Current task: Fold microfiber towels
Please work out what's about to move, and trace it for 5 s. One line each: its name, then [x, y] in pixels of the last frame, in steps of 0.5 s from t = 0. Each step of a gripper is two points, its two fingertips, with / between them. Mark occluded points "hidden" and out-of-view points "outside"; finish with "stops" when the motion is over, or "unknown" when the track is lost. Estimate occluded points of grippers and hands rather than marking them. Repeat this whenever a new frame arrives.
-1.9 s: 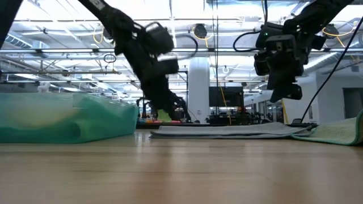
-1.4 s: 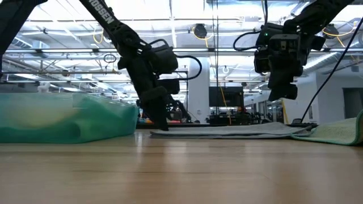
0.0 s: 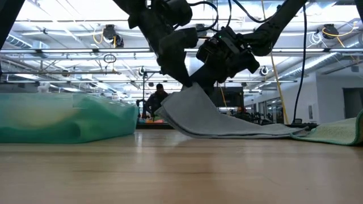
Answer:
gray microfiber towel: [214, 118] [213, 118] [213, 118] [213, 118] [212, 115] [207, 103] [216, 70] [206, 83] [198, 107] stops
robot's left gripper: [190, 86]/[190, 85] [188, 85]/[189, 83] [165, 91]/[175, 85] [164, 119]/[176, 112] [162, 124]/[165, 121] [164, 79]/[164, 79] outside [155, 39]/[155, 39] [172, 86]/[172, 86] [169, 68]/[169, 68] [160, 82]/[160, 82]
robot's right gripper: [190, 81]/[187, 86] [189, 83]/[189, 84] [190, 84]/[190, 84] [190, 84]/[190, 84] [190, 84]/[190, 84] [189, 64]/[189, 64] outside [210, 25]/[210, 25] [213, 81]/[213, 81] [210, 67]/[210, 67] [209, 79]/[209, 79]

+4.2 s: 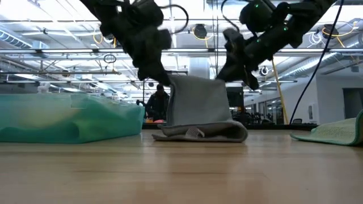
gray microfiber towel: [199, 112] [198, 110] [197, 111] [197, 115] [197, 119] [200, 125] [201, 129] stops
translucent teal plastic bin: [67, 118] [67, 118] [67, 118] [67, 118] [67, 118] [67, 118] [67, 118] [67, 118] [69, 118] [71, 117] [82, 118]
robot's left gripper: [170, 84]/[170, 84] [167, 77]/[167, 77] [160, 91]/[159, 90] [164, 93]/[164, 93] [168, 103]/[168, 103] [167, 99]/[163, 91] [182, 76]/[183, 69] [180, 92]/[183, 88] [176, 107]/[182, 101] [167, 128]/[171, 124] [164, 128]/[167, 124]
robot's right gripper: [215, 85]/[215, 85] [211, 72]/[211, 72] [210, 90]/[210, 90] [216, 102]/[216, 102] [221, 103]/[222, 106] [239, 94]/[241, 105] [213, 69]/[215, 81] [219, 133]/[220, 136] [225, 86]/[225, 92] [221, 108]/[223, 117] [206, 118]/[209, 127]

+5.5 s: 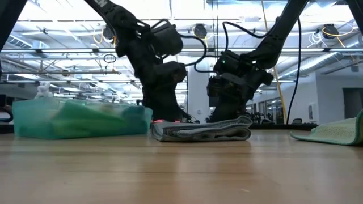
gray microfiber towel: [202, 130] [202, 129] [208, 127] [216, 123] [220, 121] [220, 120] [219, 120] [216, 120] [213, 121] [212, 122] [213, 126]
robot's left gripper: [173, 121]/[178, 116] [168, 127]/[172, 121] [174, 111]/[179, 104] [186, 103]/[191, 96] [180, 113]/[181, 111] [179, 115]/[184, 109] [177, 114]/[177, 114] [176, 82]/[176, 82] [172, 103]/[172, 103] [184, 107]/[184, 107] [181, 102]/[182, 95]
robot's right gripper: [211, 124]/[212, 132] [212, 130]/[212, 134] [216, 109]/[216, 109] [226, 103]/[226, 103] [226, 99]/[226, 99] [226, 95]/[226, 95] [225, 93]/[225, 93] [223, 98]/[223, 98] [224, 109]/[224, 109] [233, 115]/[233, 115] [247, 128]/[245, 129]

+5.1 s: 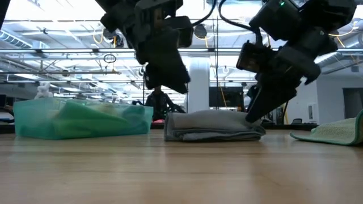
gray microfiber towel: [214, 126] [215, 125] [216, 126] [213, 119] [179, 89] [131, 64] [111, 77] [91, 90] [79, 97] stops
robot's left gripper: [184, 92]/[185, 82] [190, 98]/[195, 90] [192, 137]/[198, 127] [204, 137]/[205, 136] [182, 74]/[182, 74] [95, 51]/[94, 50] [60, 65]/[59, 65] [85, 104]/[82, 103] [94, 94]/[83, 88] [91, 81]/[93, 77] [90, 102]/[91, 102]
robot's right gripper: [248, 124]/[245, 126] [253, 89]/[249, 100] [268, 78]/[267, 91] [265, 84]/[265, 97] [268, 96]/[269, 105] [268, 101]/[267, 108] [276, 102]/[274, 110] stops

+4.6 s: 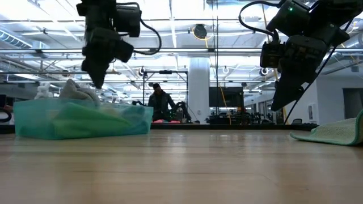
gray microfiber towel: [78, 97] [78, 98] [75, 99] [72, 101] [69, 102] [67, 102] stops
robot's left gripper: [97, 87]/[98, 84] [93, 104]/[94, 103] [92, 90]/[93, 90] [80, 111]/[81, 111] [81, 96]/[81, 96] [79, 99]/[79, 99] [105, 52]/[105, 52] [101, 27]/[101, 27] [120, 8]/[121, 7] outside outside
robot's right gripper: [275, 102]/[274, 110] [277, 101]/[276, 110] [276, 101]/[276, 110] [275, 100]/[276, 110] [271, 101]/[273, 110] [270, 100]/[275, 110] [260, 83]/[268, 97] [293, 71]/[301, 78] [306, 74]/[296, 85] [317, 122]/[297, 126] [311, 137]/[292, 139]

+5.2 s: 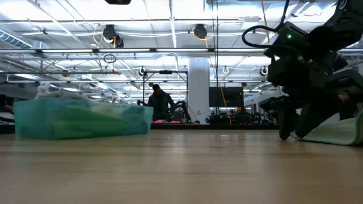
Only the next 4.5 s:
light green microfiber towel: [339, 133] [340, 133] [340, 133] [337, 133] [337, 133] [335, 133] [330, 107] [308, 96] [270, 101] [228, 96]
robot's left gripper: outside outside [180, 10]/[181, 9] [180, 11]/[181, 10] [180, 13]/[181, 12] [181, 14]/[182, 13] [189, 26]/[190, 25] [198, 28]/[206, 18] [221, 24]/[234, 4] [233, 3]/[233, 2]
robot's right gripper: [305, 144]/[290, 145] [287, 126]/[287, 126] [303, 118]/[295, 120] [301, 143]/[293, 143] [288, 126]/[277, 127] [285, 142]/[283, 142] [258, 70]/[258, 70] [242, 32]/[242, 32] [222, 16]/[222, 16] outside

